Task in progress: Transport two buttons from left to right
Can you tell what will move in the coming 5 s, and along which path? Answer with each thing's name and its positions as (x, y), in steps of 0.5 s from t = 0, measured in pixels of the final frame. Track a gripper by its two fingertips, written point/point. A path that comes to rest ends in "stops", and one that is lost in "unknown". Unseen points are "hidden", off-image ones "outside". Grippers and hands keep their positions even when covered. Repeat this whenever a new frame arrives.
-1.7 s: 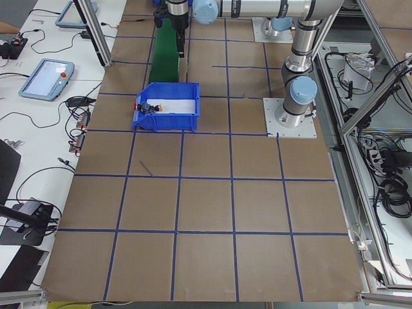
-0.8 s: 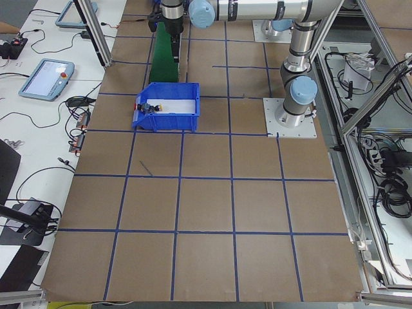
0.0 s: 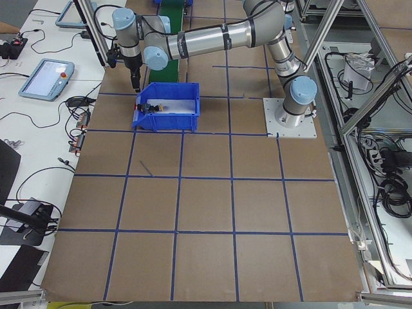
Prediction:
red push button: (142, 107) (142, 107) (142, 107) (142, 107) (142, 107) (141, 105) (146, 85) (153, 60) (159, 53) (160, 55) (158, 61)
robot's left gripper: (139, 92)/(139, 78) (137, 99)/(139, 85) (139, 110)/(141, 96) (139, 114)/(142, 100) (139, 114)/(141, 103) (138, 110)/(139, 105) (140, 89)/(141, 85) (150, 63)/(150, 59) (156, 56)/(155, 52) (158, 58)/(157, 55) (159, 61)/(158, 54)

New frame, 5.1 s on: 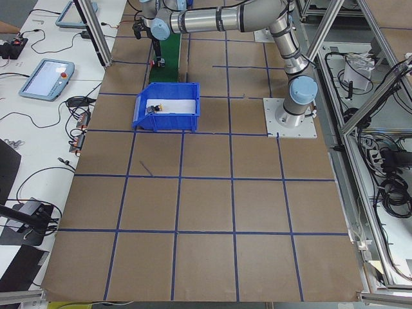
red push button: (158, 62) (158, 61) (158, 61) hidden hidden hidden hidden (160, 52) hidden hidden hidden
yellow push button: (154, 109) (154, 109) (154, 109) (154, 109) (154, 109) (154, 109) (154, 109) (154, 109) (153, 101) (153, 90) (153, 78)
robot's left gripper: (159, 61)/(157, 51) (148, 71)/(147, 60) (144, 91)/(146, 79) (143, 106)/(144, 95) (144, 111)/(145, 100) (146, 112)/(146, 102) (150, 115)/(150, 104) (154, 117)/(154, 107) (152, 111)/(152, 106) (151, 98)/(151, 92) (154, 78)/(153, 72)
robot's right gripper: outside outside outside outside (194, 0)/outside (189, 8)/outside (183, 20)/(182, 11) (174, 38)/(172, 29) (166, 45)/(164, 37) (166, 50)/(164, 42) (169, 52)/(167, 46)

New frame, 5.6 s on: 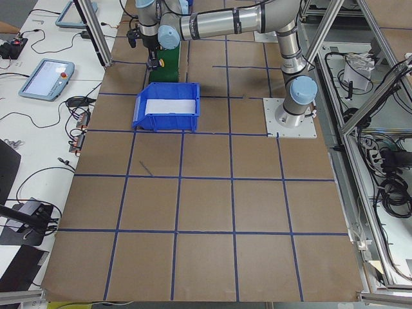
robot's left gripper: (155, 70)/(154, 65) (156, 69)/(155, 64) (157, 69)/(156, 64) (155, 69)/(153, 58) (153, 72)/(154, 60) (164, 68)/(166, 56) (166, 66)/(168, 54) (165, 68)/(166, 56) (175, 68)/(176, 56) (176, 71)/(177, 58) (176, 73)/(176, 60)
robot's right gripper: (167, 43)/(167, 43) (164, 36)/(164, 34) (165, 37)/(163, 30) (167, 40)/(164, 32) (168, 43)/(165, 35) (166, 42)/(165, 38) (162, 31)/(161, 27) (163, 0)/outside outside outside outside

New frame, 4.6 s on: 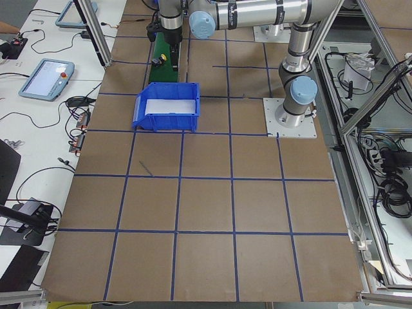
yellow push button: (159, 61) (159, 59) (159, 57) (160, 56) (160, 55) (160, 53) (161, 51) (161, 50) (161, 49) stops
robot's right gripper: outside outside outside outside outside outside outside outside outside (157, 3)/outside (159, 27)/(149, 23)

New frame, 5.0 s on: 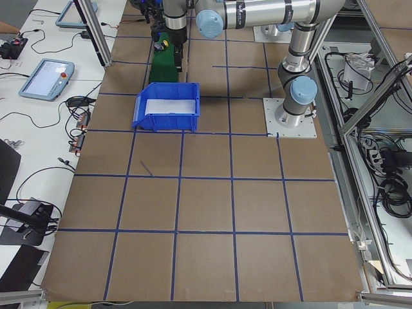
robot's right gripper: (159, 28)/(149, 23) (166, 39)/(156, 35) (168, 43)/(158, 39) (166, 44)/(161, 42) (158, 31)/(154, 29) outside outside outside outside outside outside

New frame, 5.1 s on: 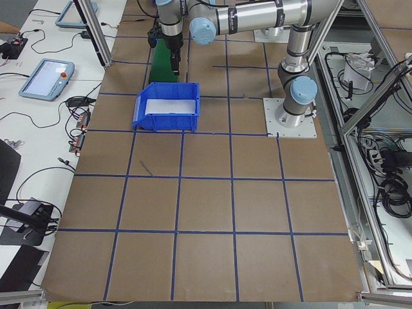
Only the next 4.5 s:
robot's left gripper: (177, 75)/(178, 62) (177, 75)/(178, 61) (176, 74)/(178, 61) (176, 74)/(177, 60) (176, 74)/(177, 61) (176, 74)/(177, 61) (176, 75)/(178, 61) (177, 75)/(178, 62) (179, 73)/(180, 59) (189, 55)/(189, 43)

